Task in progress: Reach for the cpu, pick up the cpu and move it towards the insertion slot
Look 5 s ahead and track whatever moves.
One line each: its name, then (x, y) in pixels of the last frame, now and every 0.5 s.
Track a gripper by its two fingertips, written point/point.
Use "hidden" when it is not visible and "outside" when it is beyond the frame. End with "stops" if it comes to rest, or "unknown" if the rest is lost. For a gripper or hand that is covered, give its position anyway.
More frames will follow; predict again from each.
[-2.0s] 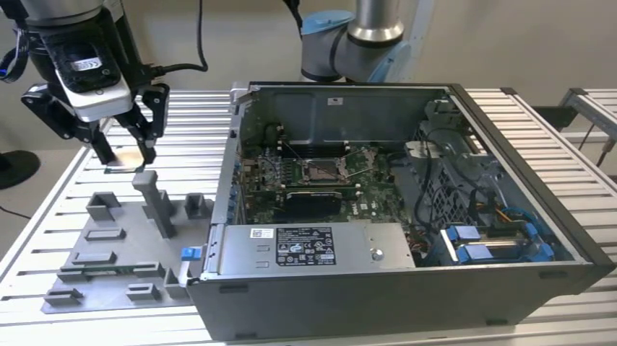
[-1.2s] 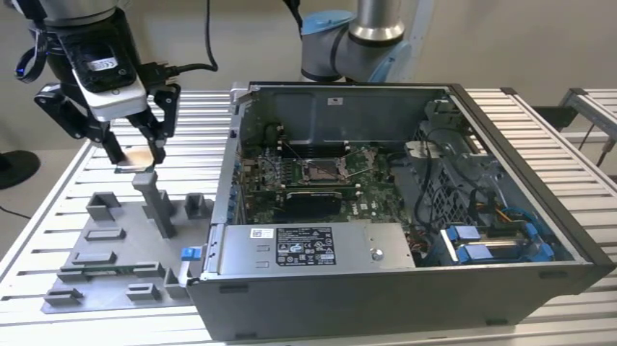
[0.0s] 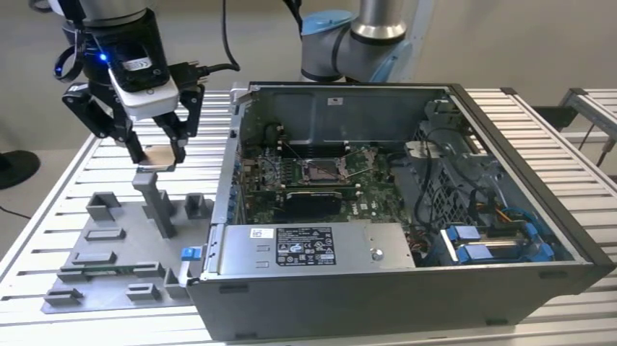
square metallic CPU: (158, 158) (166, 158) (175, 157) (183, 157) (190, 157) (197, 157) (203, 157) (210, 156) (217, 156) (224, 156) (231, 156)
robot gripper: (140, 161)/(180, 161) (148, 161)/(188, 161) (156, 161)/(196, 161) (163, 161)/(204, 161) (170, 161)/(210, 161) (177, 160)/(217, 160) (184, 160)/(224, 160) (190, 160)/(231, 160) (197, 160)/(238, 160) (204, 160)/(244, 160) (211, 159)/(252, 159)

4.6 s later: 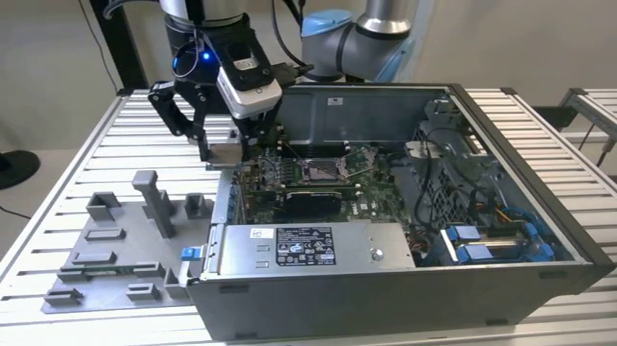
square metallic CPU: (226, 156) (233, 156) (240, 156) (250, 155) (260, 155) (274, 155) (288, 154) (308, 153) (317, 151) (322, 148) (327, 145)
robot gripper: (205, 160)/(246, 160) (213, 159)/(254, 159) (220, 159)/(261, 159) (230, 159)/(271, 159) (240, 159)/(281, 159) (254, 159)/(294, 159) (268, 157)/(309, 157) (288, 157)/(329, 157) (297, 154)/(336, 154) (303, 151)/(341, 151) (308, 147)/(346, 147)

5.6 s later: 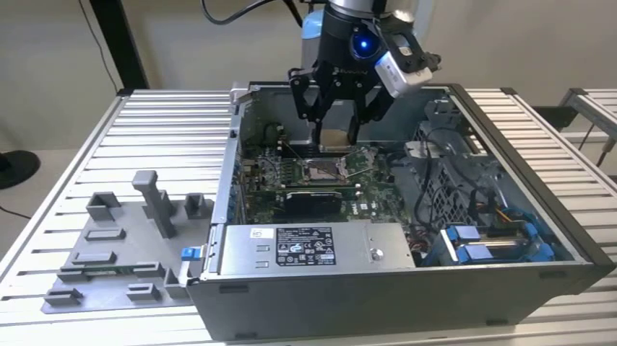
square metallic CPU: (334, 141) (333, 138) (332, 134) (331, 129) (329, 124) (328, 119) (327, 114) stops
robot gripper: (315, 143)/(352, 143) (315, 140)/(351, 140) (314, 136)/(349, 137) (313, 131)/(347, 132) (312, 126)/(346, 127) (311, 121)/(344, 122) (310, 116)/(342, 117) stops

